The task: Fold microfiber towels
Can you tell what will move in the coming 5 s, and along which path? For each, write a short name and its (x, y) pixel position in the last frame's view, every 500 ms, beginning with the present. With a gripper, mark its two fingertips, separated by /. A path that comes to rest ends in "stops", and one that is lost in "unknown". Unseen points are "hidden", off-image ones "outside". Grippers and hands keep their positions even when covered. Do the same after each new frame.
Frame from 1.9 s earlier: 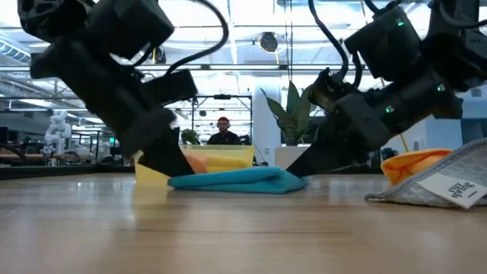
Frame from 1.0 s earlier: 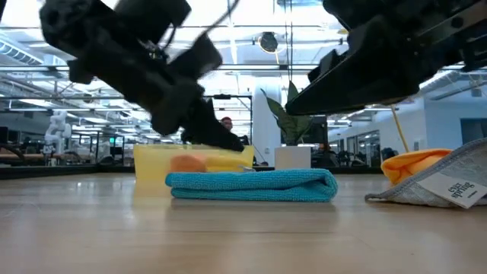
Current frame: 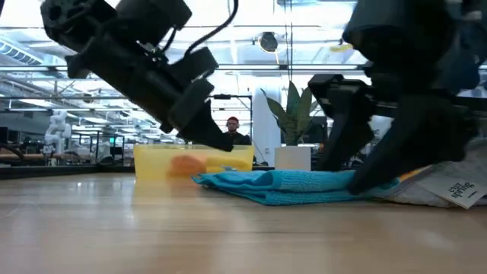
blue microfiber towel: (295, 186) (300, 181) (305, 176) (295, 165) (274, 150) (256, 150) (237, 153) (242, 153) (252, 152) (262, 154) (269, 168)
gray towel with tag: (445, 180) (450, 181) (455, 182) (455, 182) (451, 181) stops
robot's left gripper: (232, 149)/(232, 149) (218, 177)/(218, 177) (215, 141)/(216, 141) (233, 164)/(233, 164) (230, 177)/(230, 177) (206, 161)/(206, 161) (183, 138)/(183, 138) (180, 141)/(181, 141) (182, 183)/(182, 183) (203, 191)/(203, 191) (205, 190)/(205, 190)
robot's right gripper: (349, 184)/(323, 172) (323, 201)/(316, 196) (347, 173)/(346, 173) (314, 135)/(314, 135) (260, 100)/(260, 100) (241, 121)/(241, 121) (226, 139)/(226, 139) (212, 150)/(212, 150) (238, 157)/(238, 157) (234, 126)/(234, 126) (248, 157)/(248, 157)

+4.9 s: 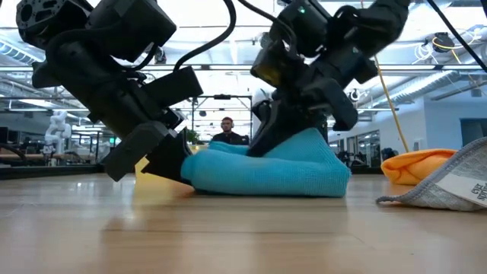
blue microfiber towel: (269, 167) (268, 169) (268, 170) (266, 170) (264, 171) (263, 171) (262, 175) (263, 174) (259, 174) (256, 175) (252, 175)
robot's left gripper: (205, 190)/(205, 190) (199, 145)/(199, 145) (218, 120)/(218, 120) (228, 153)/(228, 153) (222, 167)/(222, 167) (228, 142)/(229, 142) (217, 186)/(217, 186) (218, 137)/(218, 138) (213, 183)/(214, 184) (212, 149)/(212, 149) (216, 172)/(216, 172)
robot's right gripper: (248, 157)/(248, 157) (248, 158)/(248, 158) (243, 140)/(242, 138) (295, 140)/(291, 141) (298, 141)/(298, 141) (305, 124)/(305, 124) (302, 170)/(302, 170) (292, 122)/(292, 122) (288, 175)/(288, 175) (282, 137)/(282, 137) (274, 169)/(274, 169)

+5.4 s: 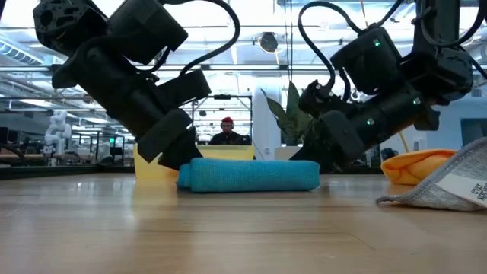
blue microfiber towel: (249, 175) (241, 175) (233, 175) (227, 174) (227, 174) (221, 174) (218, 174) (219, 174) (221, 172) (225, 139) (226, 96)
robot's left gripper: (211, 183)/(211, 183) (222, 130)/(222, 130) (203, 181)/(203, 182) (186, 160)/(186, 161) (204, 138)/(204, 138) (201, 162)/(202, 162) (211, 166)/(211, 166) (214, 180)/(214, 180) (219, 177)/(220, 178) (175, 122)/(176, 123) (150, 99)/(151, 99)
robot's right gripper: (278, 182)/(278, 182) (284, 144)/(285, 145) (273, 169)/(273, 169) (285, 154)/(285, 154) (264, 160)/(255, 150) (250, 181)/(240, 165) (244, 177)/(234, 163) (248, 183)/(234, 167) (238, 193)/(234, 187) (249, 151)/(249, 151) (229, 64)/(229, 64)

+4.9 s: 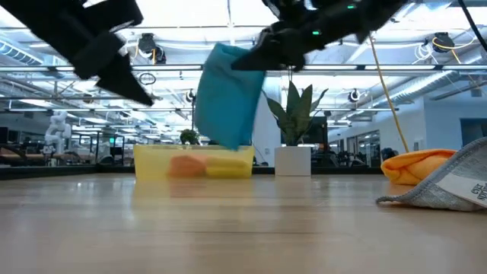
blue microfiber towel: (228, 96) (214, 97) (201, 98) (206, 99) (217, 101) (221, 104) (221, 111) (225, 119) (225, 139) (234, 145) (238, 150)
translucent yellow bin: (194, 161) (194, 161) (194, 161) (194, 161) (194, 161) (214, 161) (238, 161) (246, 161) (267, 161) (281, 161) (287, 161)
folded coral towel: (188, 166) (188, 166) (188, 166) (188, 166) (188, 166) (205, 167) (226, 167) (233, 167) (251, 167) (259, 167) (263, 168)
folded yellow towel: (228, 167) (228, 167) (228, 167) (228, 167) (228, 167) (251, 168) (279, 169) (287, 169) (311, 170) (326, 170) (333, 170)
robot's left gripper: (153, 103)/(154, 104) (134, 83)/(134, 83) (100, 114)/(100, 114) (123, 137)/(123, 137) (135, 150)/(135, 150) (169, 166)/(169, 166) (192, 154)/(192, 154) (178, 144)/(178, 144) (188, 158)/(188, 158) (199, 152)/(199, 151) (199, 151)/(199, 151)
robot's right gripper: (233, 68)/(232, 68) (215, 83)/(215, 83) (201, 81)/(201, 81) (207, 71)/(207, 71) (226, 78)/(226, 78) (223, 76)/(223, 76) (226, 84)/(226, 84) (226, 93)/(226, 93) (223, 125)/(223, 125) (231, 146)/(230, 144) (238, 135)/(235, 134)

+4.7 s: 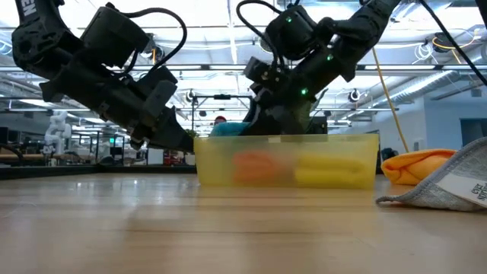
blue microfiber towel: (237, 147) (239, 152) (239, 152) (237, 159) (237, 158) (247, 158) (268, 158) (269, 158) (269, 158) (285, 156) (285, 156)
translucent yellow bin: (286, 161) (287, 161) (287, 161) (287, 161) (287, 161) (287, 161) (317, 161) (317, 161) (317, 161) (339, 161) (339, 161)
bright orange towel: (422, 167) (422, 167) (422, 167) (422, 167) (422, 167) (422, 167) (439, 162) (439, 162) (439, 162) (456, 160) (456, 160)
folded coral towel: (262, 167) (263, 169) (263, 169) (262, 170) (262, 170) (266, 169) (291, 170) (291, 171) (291, 172) (317, 170) (318, 172)
folded yellow towel: (333, 170) (333, 170) (333, 170) (333, 170) (333, 170) (333, 170) (365, 171) (365, 171) (365, 171) (391, 172) (391, 172)
robot's right gripper: (237, 143)/(236, 139) (236, 121)/(233, 121) (250, 136)/(250, 136) (231, 148)/(231, 148) (255, 125)/(255, 125) (274, 172)/(274, 172) (297, 153)/(297, 153) (288, 160)/(288, 160) (298, 155)/(298, 155) (324, 152)/(324, 152) (295, 160)/(295, 160)

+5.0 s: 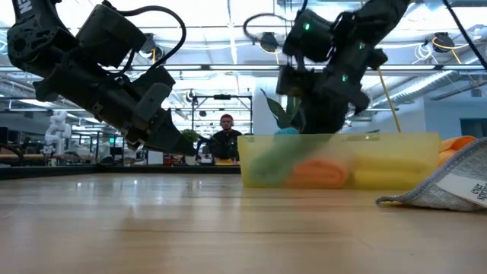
blue microfiber towel: (285, 156) (283, 157) (284, 160) (285, 165) (281, 165) (272, 166) (261, 166) (240, 164) (221, 164) stops
translucent yellow bin: (339, 161) (339, 161) (339, 161) (339, 161) (337, 161) (330, 161) (318, 161) (288, 161) (272, 161) stops
bright orange towel: (456, 160) (456, 160) (456, 160) (456, 160) (454, 160) (448, 162) (440, 164) (431, 164) stops
folded coral towel: (318, 172) (319, 172) (320, 173) (322, 173) (320, 173) (313, 173) (302, 172) (276, 170) (258, 170) stops
folded yellow towel: (391, 172) (391, 172) (391, 172) (391, 172) (390, 172) (382, 172) (369, 172) (336, 170) (317, 170) stops
robot's left gripper: (195, 155)/(195, 155) (195, 155)/(195, 155) (194, 156)/(195, 155) (193, 157)/(194, 157) (193, 157)/(194, 157) (194, 156)/(195, 156) (194, 156)/(195, 156) (193, 121)/(193, 120) (183, 121)/(183, 121) (182, 118)/(183, 117) (184, 131)/(184, 130)
robot's right gripper: (295, 160)/(295, 160) (310, 139)/(310, 139) (277, 131)/(277, 131) (292, 141)/(292, 141) (282, 173)/(282, 173) (270, 141)/(270, 141) (274, 156)/(274, 156) (239, 176)/(239, 176) (225, 128)/(225, 128) (336, 115)/(336, 115) (339, 155)/(339, 155)

